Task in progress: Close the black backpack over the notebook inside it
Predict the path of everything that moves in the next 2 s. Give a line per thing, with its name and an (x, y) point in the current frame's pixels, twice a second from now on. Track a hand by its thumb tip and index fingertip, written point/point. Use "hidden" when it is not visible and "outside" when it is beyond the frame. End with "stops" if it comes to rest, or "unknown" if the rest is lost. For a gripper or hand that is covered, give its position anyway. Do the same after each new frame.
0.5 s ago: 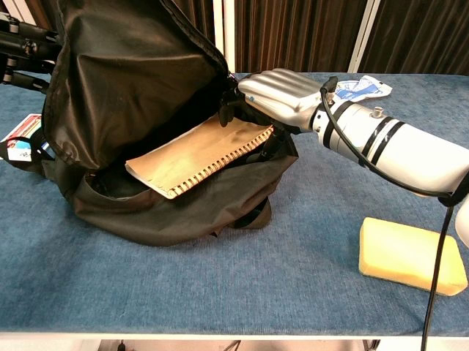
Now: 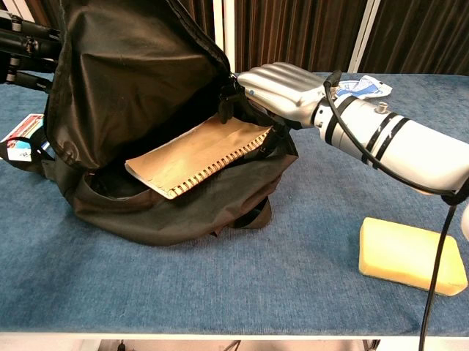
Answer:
black backpack: (160, 135) (158, 133) (157, 132) (165, 146) (169, 152)
brown spiral notebook: (199, 152) (187, 148) (173, 143) (179, 139) hidden
right robot hand: (246, 159)/(224, 122) (229, 158)/(217, 131) (215, 148)/(208, 124) (252, 144)/(256, 115) outside

